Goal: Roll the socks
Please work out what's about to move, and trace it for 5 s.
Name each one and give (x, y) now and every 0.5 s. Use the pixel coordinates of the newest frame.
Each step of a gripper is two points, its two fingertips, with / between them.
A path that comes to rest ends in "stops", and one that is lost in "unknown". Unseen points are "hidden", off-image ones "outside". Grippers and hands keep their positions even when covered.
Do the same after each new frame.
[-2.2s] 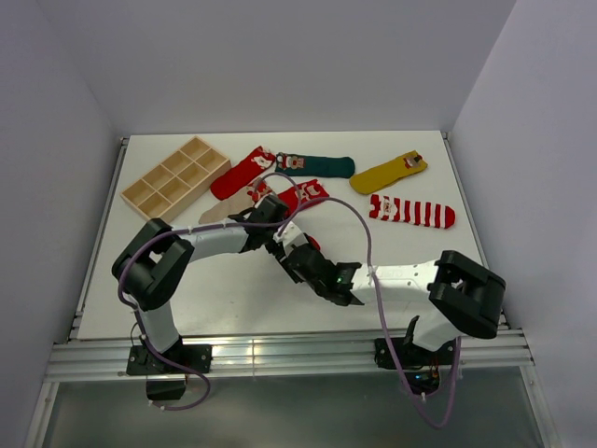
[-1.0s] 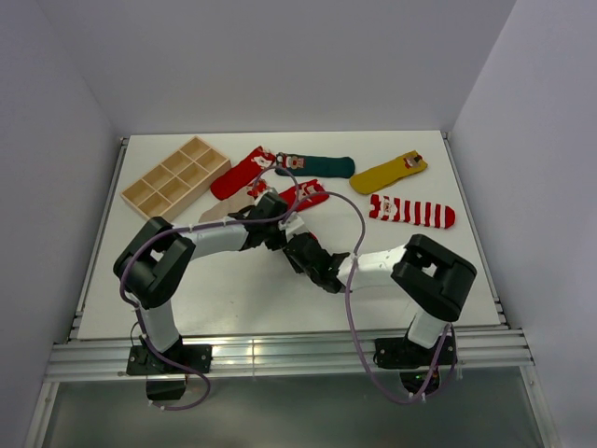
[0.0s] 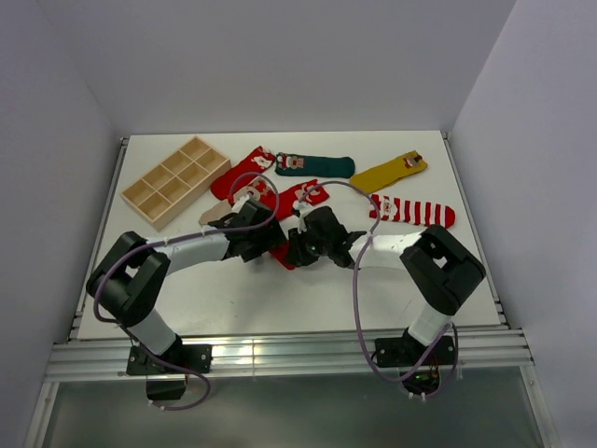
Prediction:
robot's left gripper: (261, 253)/(285, 240) (248, 260)/(269, 243) (263, 263)/(280, 249) (277, 253)/(281, 250) (281, 250)/(281, 249) (283, 249)/(283, 249) (284, 249)/(284, 249) (283, 249)/(286, 248) (269, 258)/(291, 246) (270, 258)/(290, 245) (280, 256)/(296, 246)
robot's right gripper: (286, 261)/(290, 259) (286, 263)/(289, 263) (288, 262)/(290, 263) (290, 260)/(292, 262) (293, 258)/(305, 254) (290, 266)/(302, 256) (285, 269)/(296, 258) (292, 262)/(292, 262) (294, 258)/(294, 258) stops

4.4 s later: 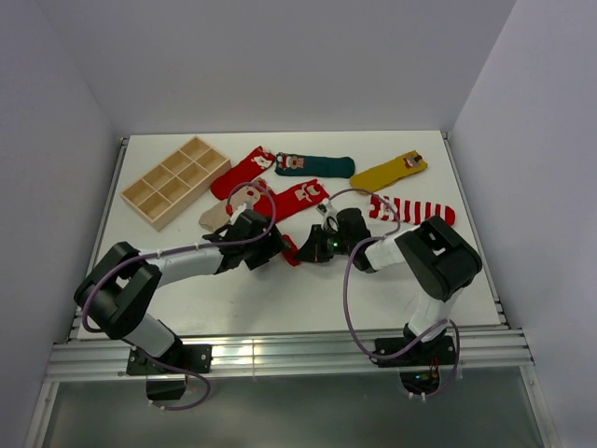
rolled red sock: (292, 252) (292, 253) (293, 255) (294, 255) (296, 252) (290, 254) (228, 201) hidden (135, 180) (137, 180) (142, 189)
robot's left gripper: (268, 259)/(289, 246) (279, 257)/(296, 246) (283, 254)/(297, 245) (284, 253)/(297, 245) (291, 249)/(298, 245) (283, 248)/(291, 245) (220, 191)/(229, 189) (146, 149)/(155, 150) (127, 175)/(136, 175) (131, 175)/(139, 176) (133, 184)/(141, 185)
robot's right gripper: (295, 258)/(295, 258) (296, 258)/(297, 258) (298, 258)/(298, 259) (298, 258)/(299, 259) (299, 253)/(303, 257) (328, 245)/(344, 249) (360, 221)/(389, 225) (366, 214)/(394, 217) (355, 213)/(385, 215) stops

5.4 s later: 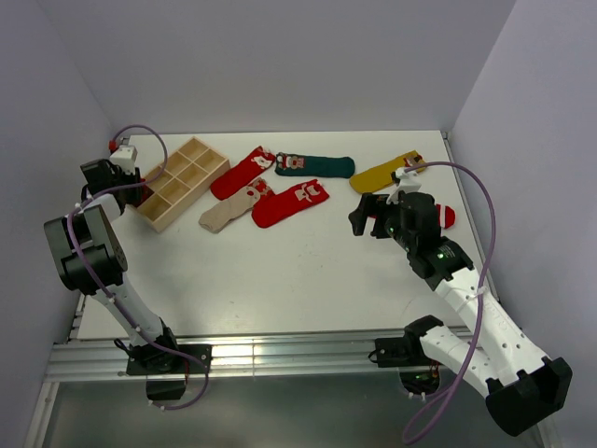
rolled red sock: (142, 191) (138, 192) hidden hidden hidden (131, 193) (131, 192) (131, 193) (131, 195) stops
robot's left gripper: (134, 190)/(142, 190) (131, 192)/(139, 192) (128, 196)/(136, 196) (129, 193)/(137, 192) (126, 195)/(141, 193) (124, 189)/(139, 186) (121, 175)/(131, 173) (127, 183)/(131, 182) (130, 186)/(130, 186) (133, 188)/(133, 188) (135, 193)/(137, 192)

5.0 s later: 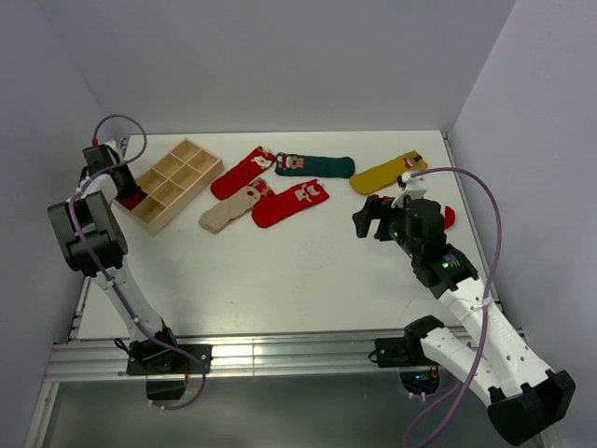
red and white striped sock: (411, 212) (411, 212) (411, 212) (411, 212) (411, 212) (402, 217) (370, 233) (338, 248) (330, 252) (322, 254) (320, 253)
robot's left gripper: (134, 193)/(137, 191) (119, 188)/(135, 182) (146, 169)/(169, 158) (173, 212)/(201, 201) (180, 222)/(209, 213) stops
robot's right gripper: (355, 214)/(384, 213) (356, 215)/(385, 213) (351, 217)/(379, 214) (346, 213)/(374, 218) (362, 185)/(385, 195) (344, 210)/(365, 218) (289, 265)/(312, 262) (291, 265)/(309, 258) (279, 278)/(292, 270) (279, 278)/(291, 268) (284, 288)/(295, 276)

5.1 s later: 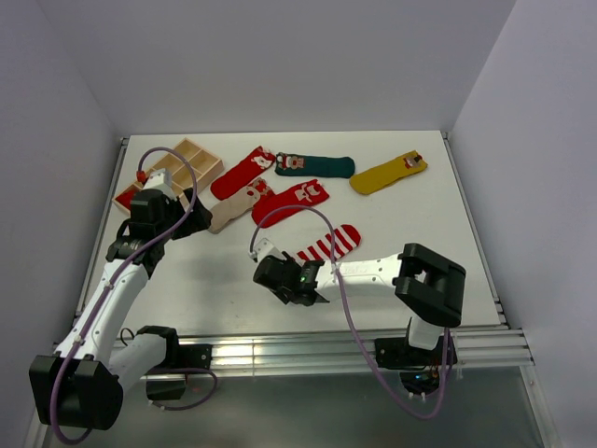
robot's left gripper: (182, 223)/(210, 214) (182, 223)/(210, 214) (185, 224)/(212, 215) (210, 240)/(235, 230) (243, 258)/(264, 248) (257, 265)/(268, 259) (261, 275)/(266, 273) (271, 270)/(276, 268) (277, 269)/(279, 267) (283, 262)/(286, 261) (285, 265)/(287, 263)
robot's right gripper: (284, 288)/(295, 276) (284, 288)/(291, 279) (286, 280)/(286, 280) (285, 280)/(285, 280) (288, 278)/(288, 278) (290, 276)/(290, 276) stops

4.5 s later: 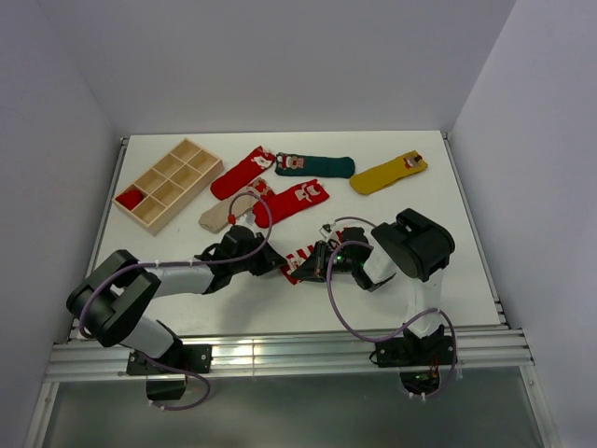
robot's left gripper: (283, 262)/(286, 261) (285, 265)/(287, 263) (272, 258)/(280, 253) (272, 267)/(281, 262) (276, 266)/(284, 261) (281, 261)/(286, 257) (285, 259)/(286, 258) (290, 256)/(290, 256) (289, 256)/(289, 256) (288, 256)/(288, 256) (277, 260)/(281, 257)

